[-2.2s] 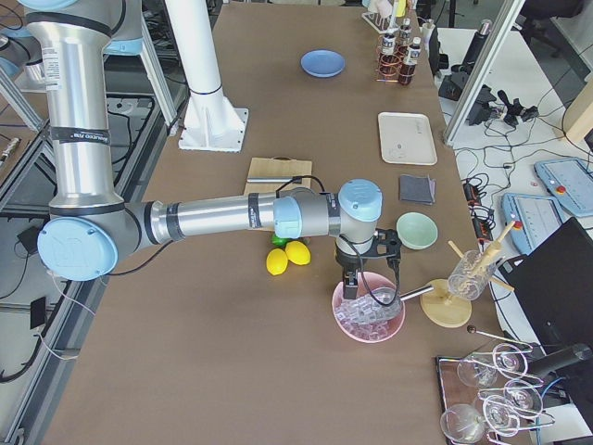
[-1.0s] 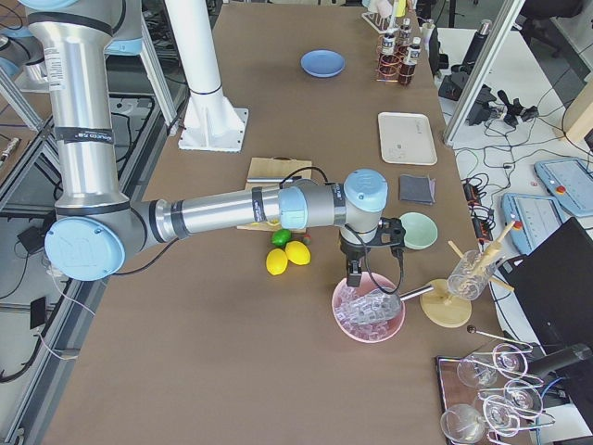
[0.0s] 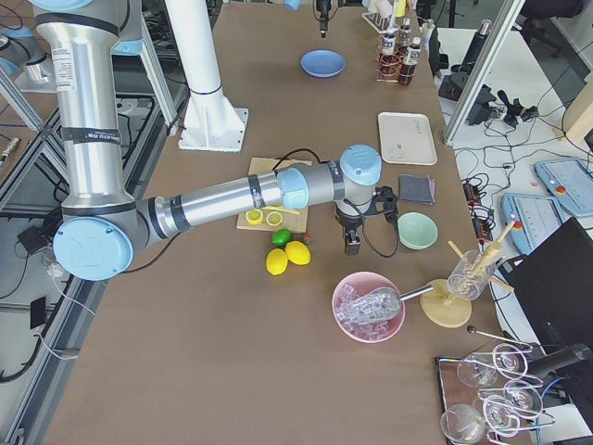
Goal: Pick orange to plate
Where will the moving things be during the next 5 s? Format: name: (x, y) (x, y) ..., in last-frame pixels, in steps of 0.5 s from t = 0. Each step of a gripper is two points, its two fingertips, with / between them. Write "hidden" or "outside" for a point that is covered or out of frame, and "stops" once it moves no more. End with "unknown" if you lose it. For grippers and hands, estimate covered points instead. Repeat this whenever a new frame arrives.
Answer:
blue plate: (322, 63) (322, 63) (323, 63) (324, 62) (326, 64) (331, 76) (324, 95) (316, 112) (311, 121) (309, 124) (308, 127)
orange: hidden hidden hidden hidden (345, 210) (345, 210) (345, 210) (345, 210) (345, 201) (343, 177) (340, 152)
left gripper: (323, 38)/(323, 34) (323, 49)/(323, 46) (324, 52)/(324, 50) (326, 52)/(326, 49) (327, 53)/(327, 51) (328, 64)/(328, 62) (320, 81)/(320, 79) (312, 96)/(312, 94) (308, 104)/(308, 102) stops
right gripper: (352, 255)/(350, 246) (352, 252)/(350, 242) (354, 245)/(352, 236) (356, 237)/(355, 228) (357, 228)/(355, 219) (349, 212)/(347, 204) (348, 215)/(345, 205) (350, 217)/(345, 207) (350, 207)/(344, 198) (347, 183)/(342, 174) (344, 159)/(340, 150)

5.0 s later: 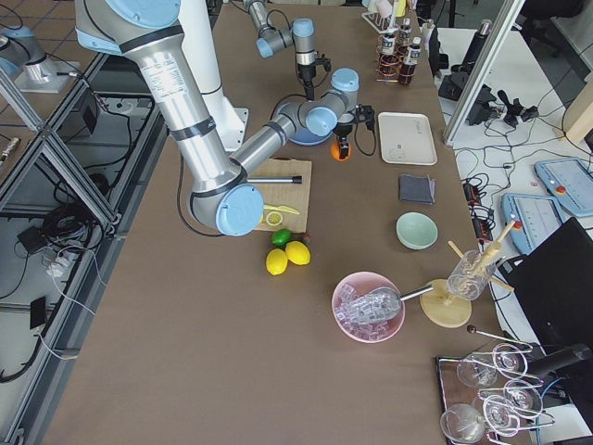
orange: (340, 150) (319, 126) (311, 125) (304, 125) stops
left gripper: (309, 106)/(309, 101) (335, 79)/(335, 75) (340, 66)/(340, 62) (344, 55)/(344, 51) (345, 51)/(345, 48) (346, 48)/(346, 44) outside outside outside outside outside
right gripper: (344, 157)/(340, 147) (320, 133)/(319, 124) (311, 130)/(310, 121) (303, 130)/(303, 121) (312, 130)/(311, 121) (322, 134)/(322, 125) (351, 186)/(353, 178) (373, 237)/(378, 230) (365, 288)/(370, 280) (358, 318)/(363, 310) (356, 323)/(361, 314)

